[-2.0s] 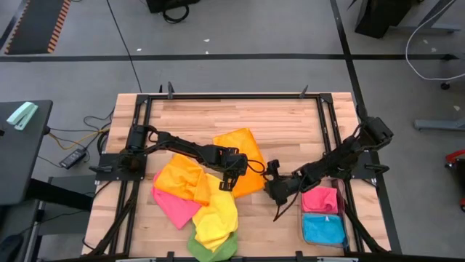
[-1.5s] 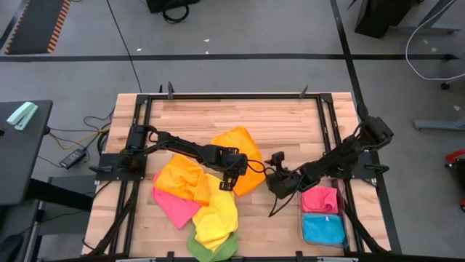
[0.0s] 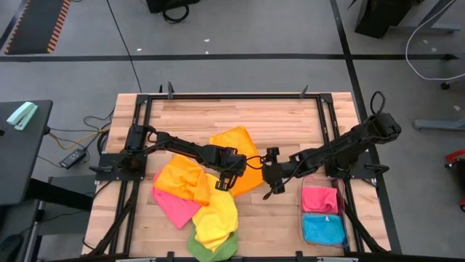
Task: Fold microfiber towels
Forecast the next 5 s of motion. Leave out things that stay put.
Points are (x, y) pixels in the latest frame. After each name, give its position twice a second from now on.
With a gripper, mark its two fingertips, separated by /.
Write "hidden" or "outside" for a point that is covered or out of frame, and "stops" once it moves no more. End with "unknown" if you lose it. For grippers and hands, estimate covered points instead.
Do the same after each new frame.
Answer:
orange microfiber towel: (238, 161) (237, 160) (237, 160) (238, 161) (242, 166) (247, 172) (254, 183) (254, 180) (255, 176) (255, 171) (255, 169)
robot's left gripper: (231, 173)/(230, 174) (231, 172)/(231, 172) (230, 171)/(230, 172) (230, 172)/(230, 173) (230, 174)/(230, 175) (226, 177)/(226, 177) (224, 180)/(224, 180) (222, 183)/(222, 185) (220, 184)/(220, 186) (223, 183)/(222, 183) (223, 183)/(223, 184)
robot's right gripper: (263, 178)/(261, 163) (267, 182)/(265, 167) (263, 187)/(258, 173) (260, 183)/(256, 173) (261, 178)/(259, 176) (270, 194)/(270, 193) (271, 198)/(271, 197) (265, 178)/(265, 178) (263, 164)/(263, 163) (265, 156)/(265, 156) (267, 156)/(267, 155)

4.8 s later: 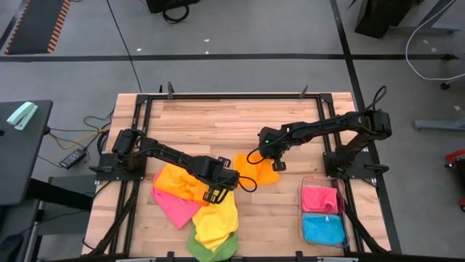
robot's left gripper: (223, 183)/(223, 184) (231, 184)/(231, 185) (247, 171)/(246, 178) (256, 172)/(255, 182) (260, 171)/(258, 180) (255, 169)/(253, 174) (252, 170)/(252, 171) (246, 158)/(246, 158) (240, 147)/(239, 153) (241, 150)/(239, 157) (247, 160)/(246, 168)
robot's right gripper: (267, 156)/(266, 156) (267, 158)/(266, 153) (272, 159)/(271, 151) (271, 151)/(271, 143) (269, 150)/(269, 141) (268, 153)/(268, 144) (267, 171)/(265, 163) (267, 174)/(265, 165) (267, 174)/(265, 165) (265, 171)/(264, 162) (269, 173)/(268, 160)

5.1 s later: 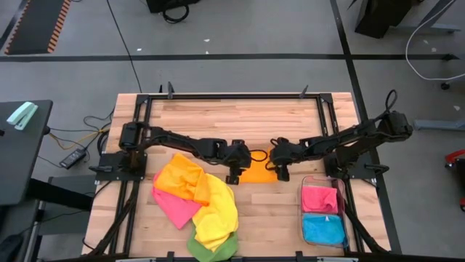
orange microfiber towel: (255, 166) (256, 165) (256, 165) (256, 164) (259, 162) (260, 150) (260, 150) (261, 150) (260, 152) (256, 157) (253, 159)
robot's left gripper: (247, 161)/(246, 169) (244, 155)/(243, 161) (242, 154)/(242, 163) (239, 153)/(238, 161) (241, 154)/(240, 161) (243, 154)/(242, 160) (245, 154)/(242, 163) (242, 151)/(238, 158) (239, 158)/(239, 158) (235, 168)/(235, 168) (234, 169)/(234, 170)
robot's right gripper: (269, 169)/(269, 157) (271, 167)/(271, 155) (273, 166)/(274, 155) (270, 170)/(270, 158) (274, 168)/(274, 157) (273, 141)/(278, 130) (263, 158)/(265, 147) (260, 174)/(261, 161) (259, 179)/(261, 167) (253, 184)/(254, 171) (253, 183)/(253, 171)

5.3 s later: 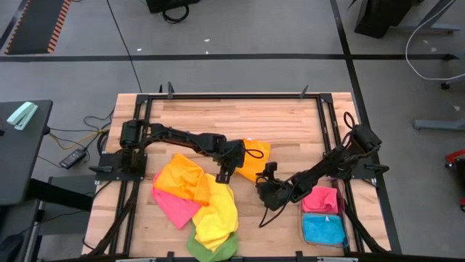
orange microfiber towel: (252, 159) (251, 167) (250, 177) (247, 189) (245, 187) (245, 182) (244, 179) stops
robot's left gripper: (234, 169)/(234, 170) (234, 171)/(234, 171) (231, 186)/(231, 188) (227, 195)/(227, 196) (229, 188)/(229, 189) (233, 175)/(233, 176) (233, 171)/(232, 172) (233, 166)/(232, 170) (235, 162)/(232, 170) (235, 165)/(233, 172) (228, 164)/(227, 171)
robot's right gripper: (256, 185)/(256, 173) (256, 181)/(256, 175) (254, 201)/(254, 199) (254, 212)/(253, 209) (257, 204)/(257, 202) (259, 191)/(259, 189) (260, 184)/(259, 182) (263, 184)/(262, 176) (262, 185)/(261, 176) (253, 179)/(253, 168) (251, 177)/(254, 164)

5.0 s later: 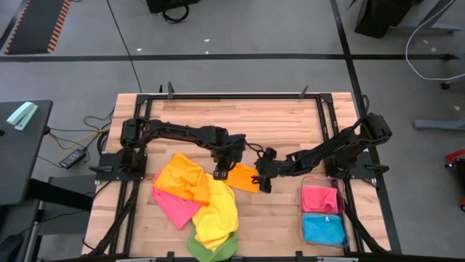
orange microfiber towel: (243, 178) (246, 177) (249, 178) (257, 183) (262, 187) (258, 188) (257, 188) (257, 187) stops
robot's left gripper: (228, 164)/(227, 171) (226, 165)/(227, 171) (231, 171)/(231, 176) (230, 181)/(230, 186) (253, 174)/(253, 183) (256, 169)/(256, 182) (254, 178)/(252, 186) (254, 180)/(252, 190) (252, 181)/(251, 186) (250, 182)/(250, 183) (250, 182)/(250, 182)
robot's right gripper: (251, 177)/(254, 164) (258, 177)/(261, 166) (260, 175)/(261, 172) (268, 178)/(268, 178) (271, 184)/(271, 184) (267, 183)/(267, 183) (267, 183)/(267, 183) (267, 182)/(267, 181) (266, 183)/(266, 181) (264, 184)/(264, 175) (259, 187)/(260, 175)

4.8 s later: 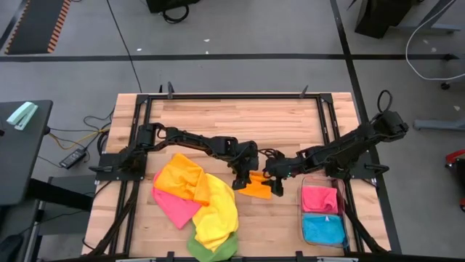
orange microfiber towel: (255, 185) (255, 184) (254, 184) (255, 184) (258, 186) (270, 183) (279, 184) (277, 167) (274, 154) (271, 146) (270, 142)
robot's left gripper: (250, 182)/(250, 183) (250, 181)/(250, 182) (251, 180)/(251, 181) (251, 181)/(251, 185) (246, 173)/(245, 180) (244, 170)/(243, 176) (244, 172)/(242, 177) (254, 158)/(252, 164) (258, 162)/(257, 171) (262, 149)/(263, 161) (262, 137)/(265, 152)
robot's right gripper: (261, 183)/(263, 171) (259, 186)/(260, 174) (257, 187)/(258, 175) (258, 185)/(258, 184) (263, 187)/(263, 186) (274, 186)/(274, 185) (280, 188)/(280, 187) (277, 167)/(277, 166) (274, 154)/(275, 153) (270, 145)/(270, 144) (267, 142)/(267, 141)

